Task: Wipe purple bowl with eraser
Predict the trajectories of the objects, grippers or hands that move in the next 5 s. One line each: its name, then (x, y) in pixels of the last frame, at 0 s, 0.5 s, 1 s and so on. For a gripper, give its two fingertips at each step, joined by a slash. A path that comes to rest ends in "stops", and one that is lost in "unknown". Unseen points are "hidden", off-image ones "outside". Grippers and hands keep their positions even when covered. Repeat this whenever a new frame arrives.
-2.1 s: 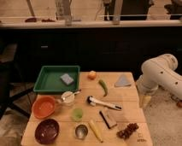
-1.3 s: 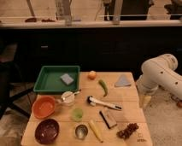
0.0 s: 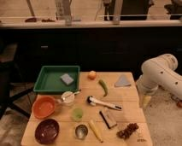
robot's right gripper: (142, 106)/(136, 86) (142, 106)/(136, 86) (141, 107)/(136, 86) (136, 115)/(138, 96) (129, 120)/(134, 101) (129, 121)/(133, 101) (125, 124)/(131, 106) (122, 131)/(129, 113) (114, 134)/(122, 115) (113, 130)/(124, 115) (112, 130)/(124, 117)

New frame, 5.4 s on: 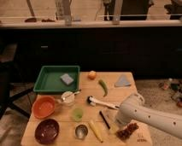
whiteboard eraser: (108, 119) (108, 119) (108, 119) (108, 119) (108, 119) (108, 119) (108, 119) (107, 119) (105, 119) (99, 117) (89, 117)
robot's right gripper: (111, 132)/(123, 118) (108, 133)/(120, 118) (108, 133)/(120, 118) (109, 133)/(123, 120) (106, 133)/(120, 121) (104, 131)/(118, 119) (108, 127)/(114, 121) (111, 124)/(112, 123) (111, 122)/(112, 121) (108, 119)/(109, 118) (97, 119)/(98, 118)

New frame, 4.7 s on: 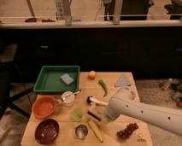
whiteboard eraser: (97, 116) (85, 117) (80, 120) (78, 121) (68, 123) (58, 125) (52, 127) (51, 129) (48, 129) stops
robot's right gripper: (105, 119)/(106, 118) (93, 121)/(93, 120) (89, 123)/(90, 121) (89, 121)/(90, 119) (83, 114)/(83, 112) (68, 116)/(67, 115) (61, 121)/(60, 119) (60, 122)/(59, 121) (57, 123)/(56, 122) (54, 122)/(53, 121) (55, 124)/(54, 123)

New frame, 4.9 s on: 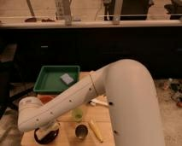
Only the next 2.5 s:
whiteboard eraser: (47, 131) (50, 129) (48, 128) (45, 130) (49, 131) (51, 131)
robot's right gripper: (54, 124)/(54, 123) (58, 122)/(57, 121) (56, 120)/(55, 119) (52, 122)/(51, 121) (56, 125)/(55, 124) (60, 123)/(59, 121)

